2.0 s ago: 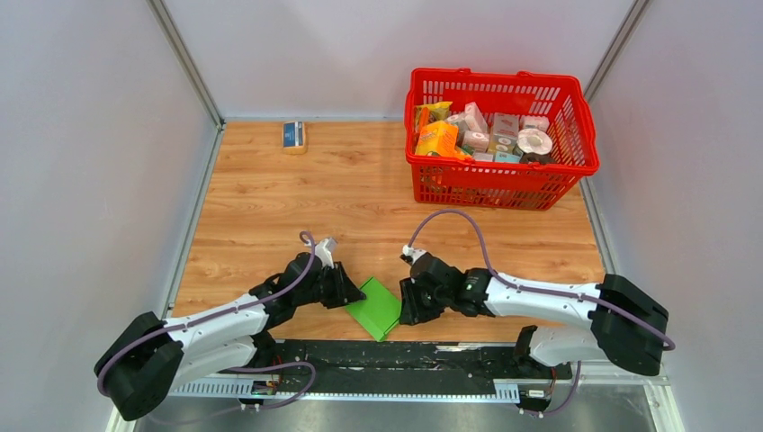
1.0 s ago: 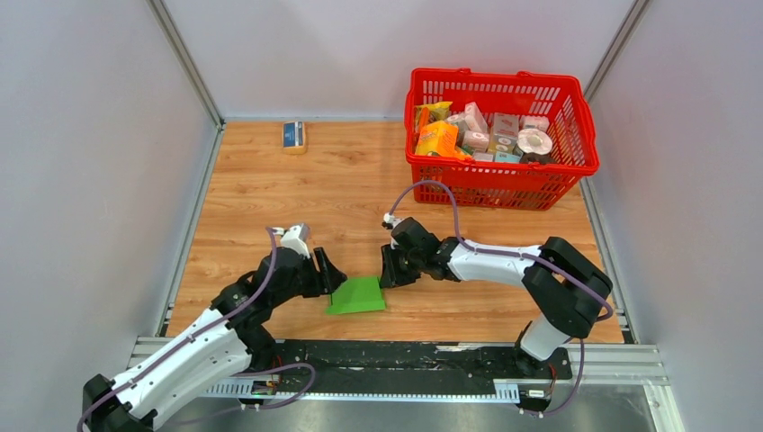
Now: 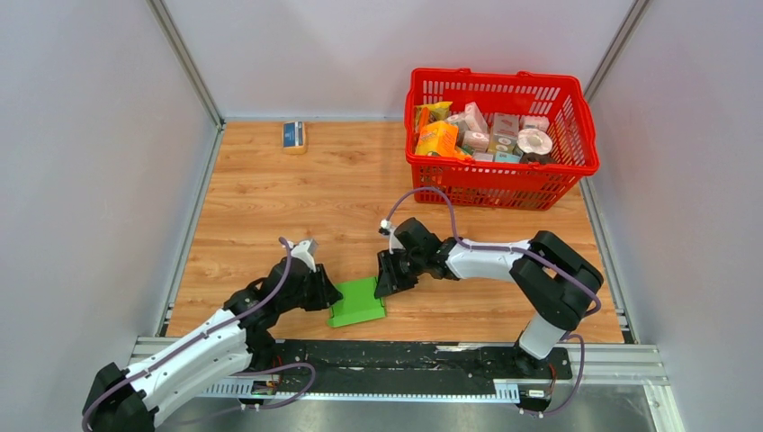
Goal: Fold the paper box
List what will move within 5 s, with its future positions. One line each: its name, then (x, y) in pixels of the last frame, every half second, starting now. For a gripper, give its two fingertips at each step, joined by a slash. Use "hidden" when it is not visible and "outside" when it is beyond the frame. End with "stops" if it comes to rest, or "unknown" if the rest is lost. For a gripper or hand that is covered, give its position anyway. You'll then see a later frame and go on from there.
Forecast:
green paper box: (358, 302) (359, 305) (360, 303) (361, 296) (362, 288) (362, 279) hidden hidden hidden hidden (383, 290)
robot's left gripper: (336, 295)/(341, 295) (322, 298)/(340, 294) (323, 305)/(338, 295) (340, 302)/(348, 292) (347, 288)/(349, 283) (346, 280)/(346, 274) (346, 292)/(345, 284) (324, 296)/(333, 280) (328, 270)/(341, 270) (352, 266)/(362, 273) (357, 259)/(365, 266)
robot's right gripper: (376, 294)/(383, 292) (378, 291)/(380, 291) (381, 290)/(382, 290) (381, 290)/(382, 290) (386, 287)/(405, 276) (359, 306)/(373, 276) (366, 297)/(370, 286) (378, 297)/(382, 289) stops

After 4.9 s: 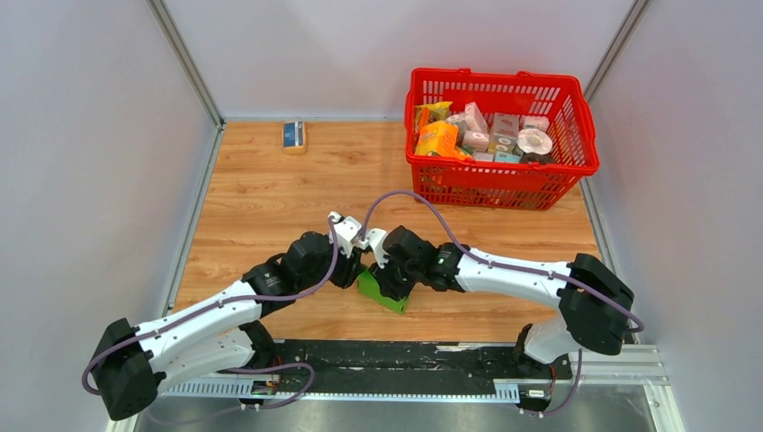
robot's left gripper: (356, 260)/(365, 267) (342, 255)/(353, 262) (355, 267)/(362, 273) (364, 268)/(367, 270) (368, 271)/(368, 271) (367, 271)/(367, 271) (369, 268)/(369, 268) (370, 267)/(370, 267) (368, 270)/(368, 270) (367, 270)/(367, 270) (362, 272)/(362, 272)
robot's right gripper: (382, 293)/(387, 287) (382, 296)/(387, 289) (383, 298)/(387, 292) (385, 299)/(389, 293) (385, 300)/(389, 293) (386, 298)/(390, 292) (389, 293)/(393, 287) (390, 291)/(394, 285) (390, 290)/(395, 283) (389, 288)/(406, 272) (412, 296)/(423, 292)

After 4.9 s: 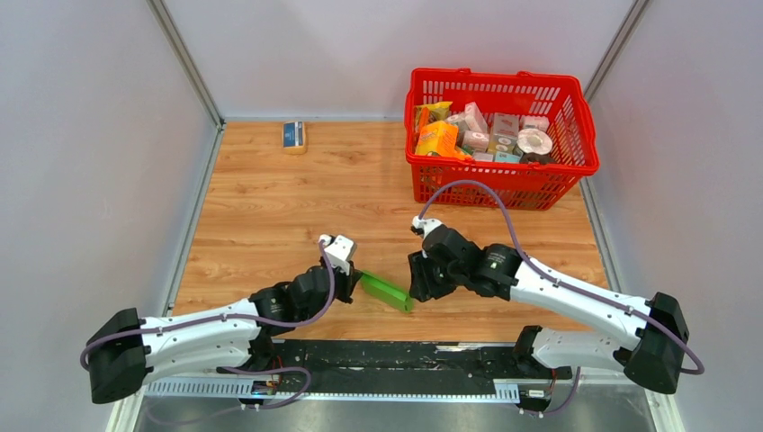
robot's right gripper: (411, 293)/(423, 288) (408, 303)/(422, 296) (411, 295)/(416, 292) (410, 295)/(414, 292) (411, 293)/(411, 293) (407, 292)/(407, 292) (412, 289)/(412, 289) (408, 289)/(416, 289) (415, 293)/(425, 290) stops

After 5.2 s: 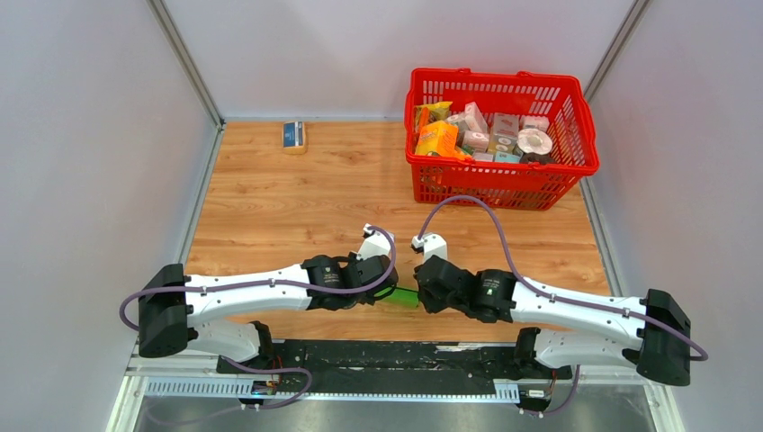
robot's right gripper: (420, 296)/(422, 295) (420, 297)/(420, 297) (416, 298)/(416, 298) (412, 296)/(414, 295) (414, 285)/(419, 283) (399, 279)/(426, 292) (396, 284)/(416, 308) (393, 273)/(408, 295) (394, 270)/(405, 289) stops

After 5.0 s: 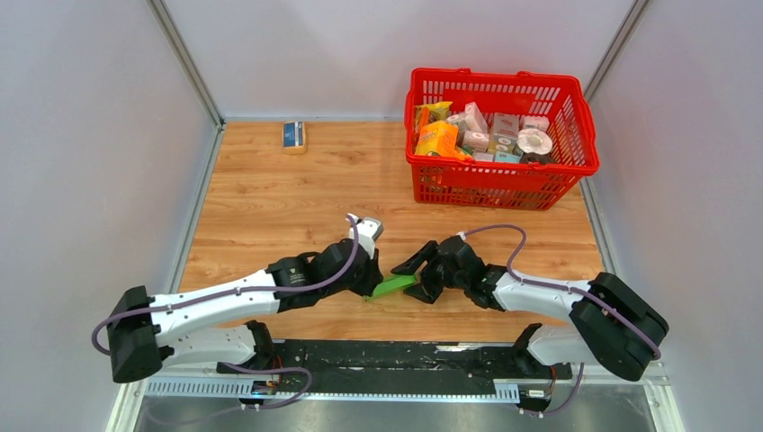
robot's left gripper: (382, 277)/(382, 277) (392, 279)/(392, 279) (394, 283)/(394, 283) (388, 287)/(393, 290) (383, 263)/(384, 263) (383, 270)/(383, 270) stops
robot's right gripper: (392, 271)/(403, 289) (391, 270)/(402, 288) (390, 269)/(401, 287) (388, 266)/(400, 284) (386, 263)/(400, 282) (386, 265)/(400, 284) (386, 265)/(399, 283) (385, 261)/(399, 281) (399, 253)/(414, 266) (405, 258)/(414, 262) (407, 261)/(410, 261)

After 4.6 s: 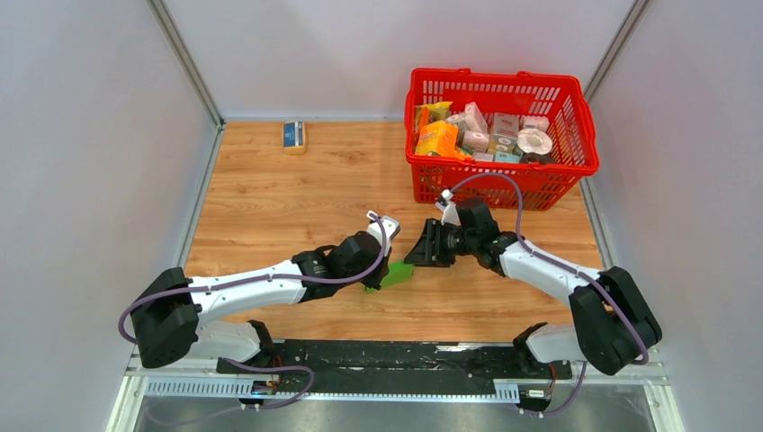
green paper box: (389, 276) (387, 275) (385, 274) (384, 273) (384, 273) (387, 277) (390, 283) (393, 288) (403, 284) (343, 280) (284, 277)
robot's left gripper: (388, 271)/(388, 271) (383, 270)/(389, 274) (345, 278)/(359, 280) (350, 280)/(362, 277) (357, 278)/(360, 277) (363, 279)/(363, 279) (348, 288)/(363, 291) (386, 275)/(400, 289) (394, 280)/(403, 294) (345, 261)/(353, 264) (288, 262)/(298, 258)
robot's right gripper: (405, 259)/(414, 261) (406, 258)/(408, 259) (405, 257)/(406, 257) (405, 257)/(405, 257) (405, 257)/(405, 257) (409, 256)/(409, 256) (427, 269)/(446, 269) (446, 261)/(471, 264) (482, 242)/(509, 250) (473, 244)/(500, 250) (468, 244)/(495, 249)

